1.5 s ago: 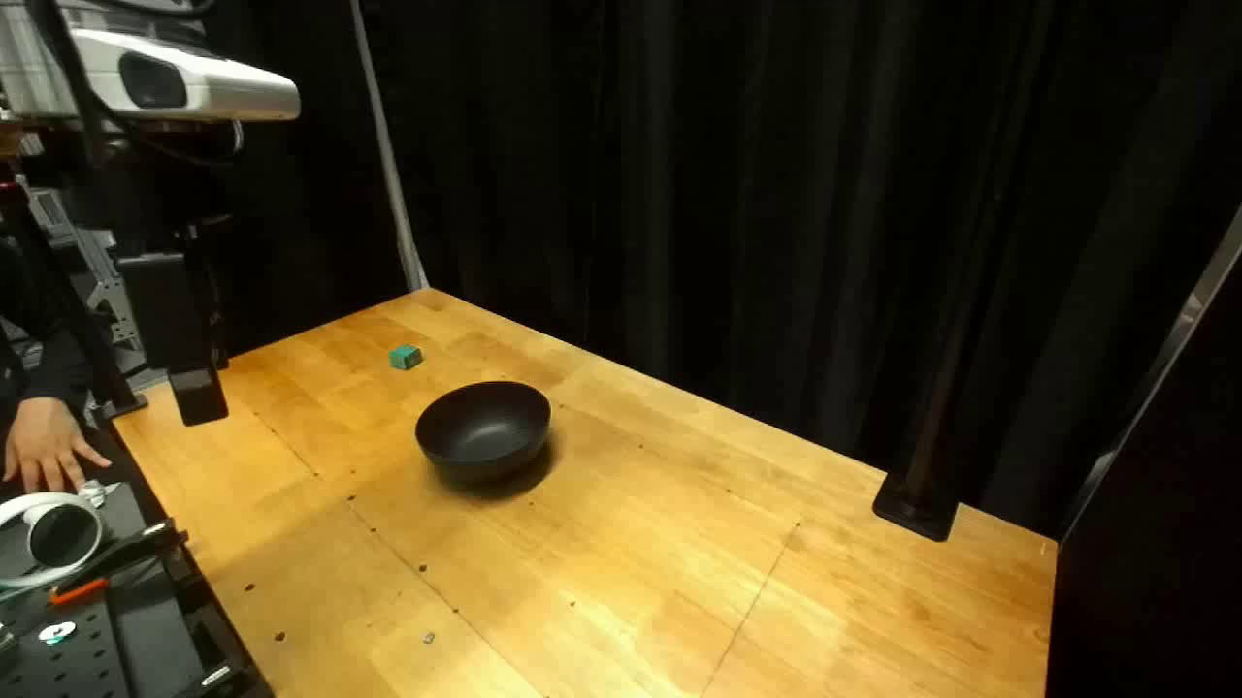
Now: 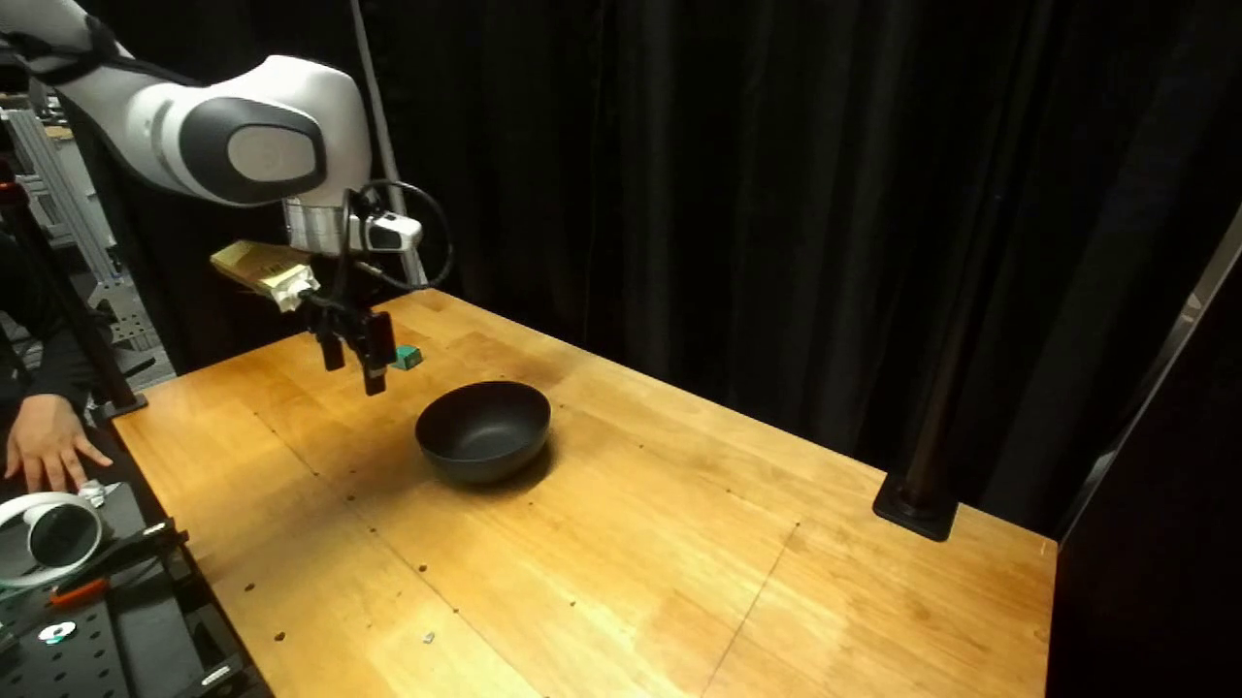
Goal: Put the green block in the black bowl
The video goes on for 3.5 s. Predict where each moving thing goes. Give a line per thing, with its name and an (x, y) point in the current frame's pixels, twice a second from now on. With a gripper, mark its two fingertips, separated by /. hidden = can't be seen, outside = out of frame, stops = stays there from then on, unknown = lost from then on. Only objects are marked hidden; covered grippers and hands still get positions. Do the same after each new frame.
green block: (406, 357) (406, 357) (406, 357) (405, 357) (409, 356) (451, 350) (486, 354) (479, 422)
gripper: (378, 392)/(339, 371) (415, 385)/(375, 367) (416, 371)/(377, 353) (417, 374)/(377, 360) (420, 366)/(400, 361) (461, 366)/(443, 363) (503, 360)/(487, 357) (508, 384)/(488, 377)

